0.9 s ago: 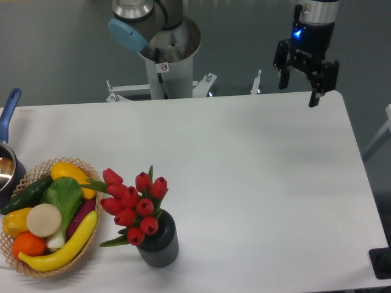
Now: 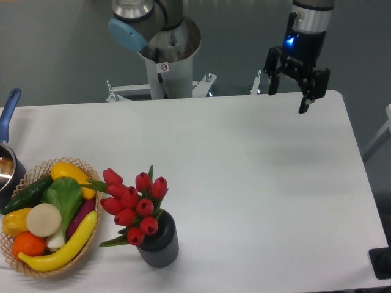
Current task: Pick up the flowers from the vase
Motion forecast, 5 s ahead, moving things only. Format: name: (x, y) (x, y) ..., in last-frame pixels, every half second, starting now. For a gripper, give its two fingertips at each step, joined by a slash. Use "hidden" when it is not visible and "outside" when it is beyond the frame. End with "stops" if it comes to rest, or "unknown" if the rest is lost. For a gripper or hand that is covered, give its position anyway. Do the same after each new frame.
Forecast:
red tulip bouquet: (135, 209) (135, 209) (135, 209) (135, 209) (135, 209) (135, 209) (135, 209) (135, 209) (134, 210) (132, 211) (128, 205)
gripper: (301, 111)/(273, 94) (279, 125)/(247, 108) (247, 150)/(216, 130) (211, 186)/(186, 161) (178, 200)/(155, 172) (168, 209)/(146, 178) (166, 217)/(144, 186) (163, 225)/(143, 193) (157, 231)/(137, 198) (147, 225)/(139, 211) (145, 222)/(139, 212)

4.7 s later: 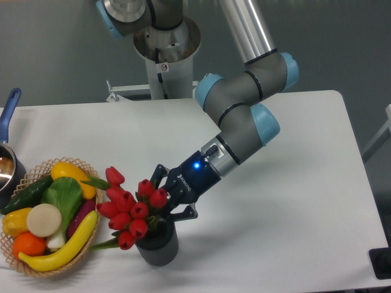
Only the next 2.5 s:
red tulip bouquet: (131, 211) (125, 200) (119, 189) (114, 178) (182, 171) (251, 164)
gripper: (146, 223)/(139, 212) (146, 223)/(139, 212) (144, 215)/(135, 203) (134, 192)/(123, 179) (155, 173)/(143, 160) (263, 164)/(248, 154)

